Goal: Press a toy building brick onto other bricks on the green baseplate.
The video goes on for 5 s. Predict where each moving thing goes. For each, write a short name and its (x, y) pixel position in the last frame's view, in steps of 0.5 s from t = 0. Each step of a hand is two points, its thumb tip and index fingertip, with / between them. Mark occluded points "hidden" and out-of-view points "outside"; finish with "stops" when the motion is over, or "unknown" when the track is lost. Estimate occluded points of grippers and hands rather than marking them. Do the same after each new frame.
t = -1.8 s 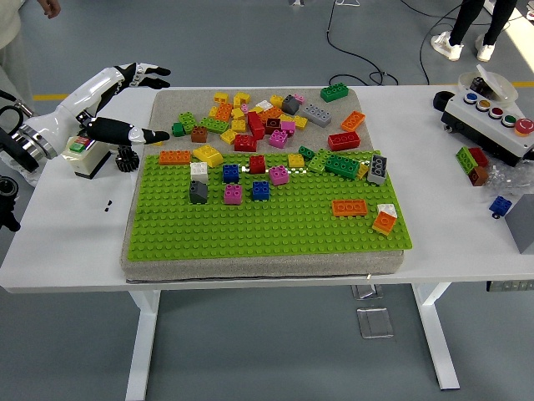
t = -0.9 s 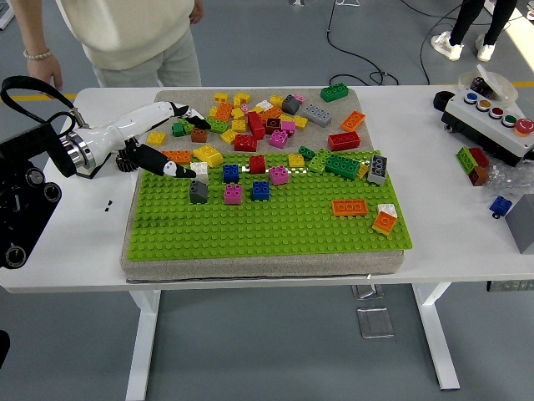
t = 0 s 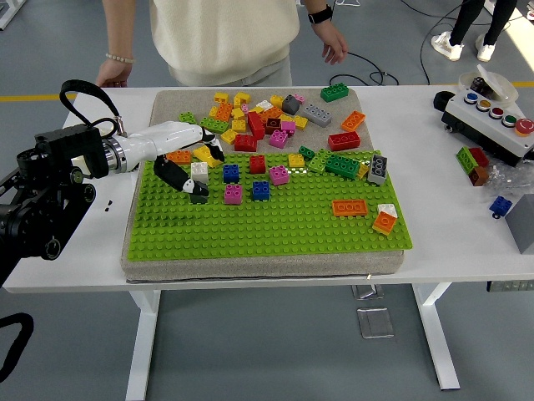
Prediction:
white and black robot hand: (209, 193)/(224, 160) (219, 199)/(234, 164) (228, 203)/(241, 171) (234, 208)/(246, 178) (229, 215)/(240, 188) (227, 205)/(238, 180) (228, 203)/(238, 178) (229, 205)/(239, 181) (229, 206)/(239, 182) (224, 211)/(235, 185) (223, 214)/(233, 187)
human hand on the left: (125, 86)/(108, 92) (159, 88)/(128, 87) (159, 90)/(133, 90) stops
human hand on the right: (324, 57)/(332, 63) (357, 84)/(385, 86) (333, 100)/(361, 109) (297, 121)/(322, 136) (226, 162)/(239, 178) (230, 158)/(239, 174) (236, 153)/(243, 170) (240, 167)/(239, 187) (239, 181)/(232, 205) (336, 107)/(346, 118) (372, 84)/(399, 89)

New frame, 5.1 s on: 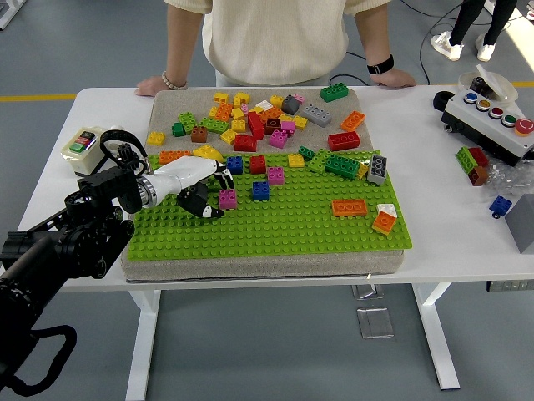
pink square brick: (227, 199) (227, 200) (227, 199) (226, 194) (223, 181) (215, 188) (203, 199) (193, 211) (189, 221) stops
white and black robot hand: (223, 214)/(233, 188) (224, 213)/(233, 189) (225, 209)/(233, 188) (224, 202)/(232, 184) (221, 190)/(229, 170) (212, 197)/(221, 177) (201, 209)/(209, 188) (190, 220)/(198, 200) (187, 230)/(194, 210) stops

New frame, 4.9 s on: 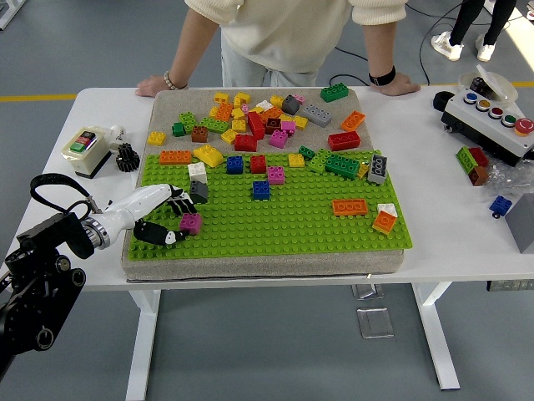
white and black robot hand: (189, 232)/(196, 212) (192, 233)/(197, 213) (194, 232)/(197, 213) (194, 232)/(197, 210) (196, 231)/(198, 208) (207, 236)/(204, 209) (205, 238)/(201, 212) (201, 241)/(198, 216) stops

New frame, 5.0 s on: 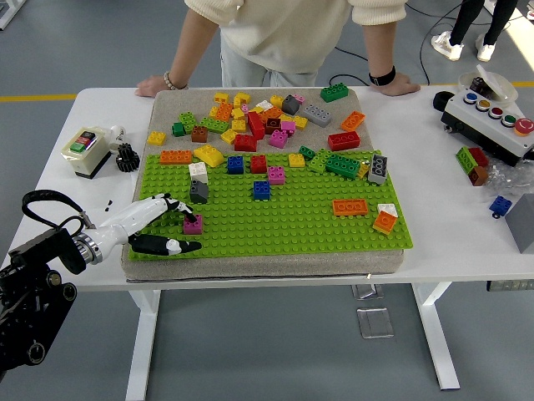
white and black robot hand: (201, 246)/(195, 221) (203, 244)/(197, 221) (205, 232)/(199, 207) (207, 218)/(201, 190) (206, 200)/(201, 168) (208, 191)/(203, 156) (213, 187)/(209, 148) (221, 187)/(218, 148) (233, 198)/(231, 159) (243, 215)/(245, 178) (244, 219)/(246, 183)

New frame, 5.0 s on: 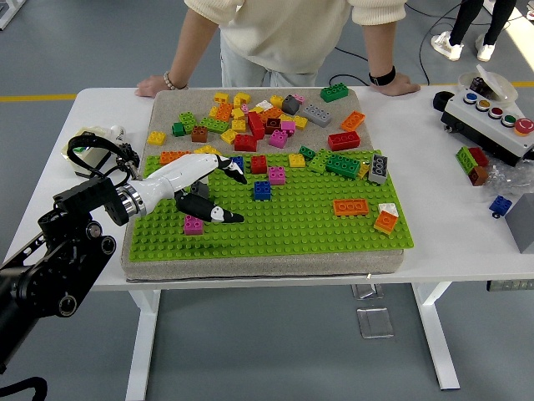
blue square brick: (262, 190) (262, 190) (255, 190) (237, 196) (227, 206) stops
white and black robot hand: (244, 219)/(246, 183) (238, 205)/(239, 168) (231, 192)/(231, 155) (226, 190)/(225, 153) (222, 201)/(227, 162) (222, 213)/(233, 170) (227, 218)/(241, 175) (232, 218)/(246, 176) (230, 217)/(240, 188) stops
human hand on the left: (159, 92)/(136, 92) (229, 98)/(214, 111) (275, 125)/(259, 150) (273, 170)/(250, 199) (260, 146)/(243, 174) (184, 96)/(170, 106) (145, 91)/(124, 91) (151, 97)/(128, 95) stops

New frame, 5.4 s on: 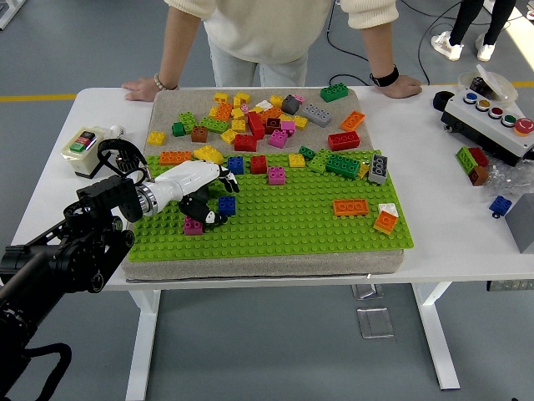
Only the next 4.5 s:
blue square brick: (227, 206) (227, 203) (226, 204) (228, 200) (227, 191) (220, 191) (207, 200) (194, 212) (188, 224) (190, 231)
white and black robot hand: (227, 219)/(239, 191) (224, 212)/(236, 195) (224, 212)/(236, 195) (227, 208)/(238, 191) (226, 200)/(237, 183) (219, 199)/(230, 182) (206, 208)/(216, 191) (193, 221)/(203, 204) (186, 233)/(196, 215) (189, 240)/(199, 223)

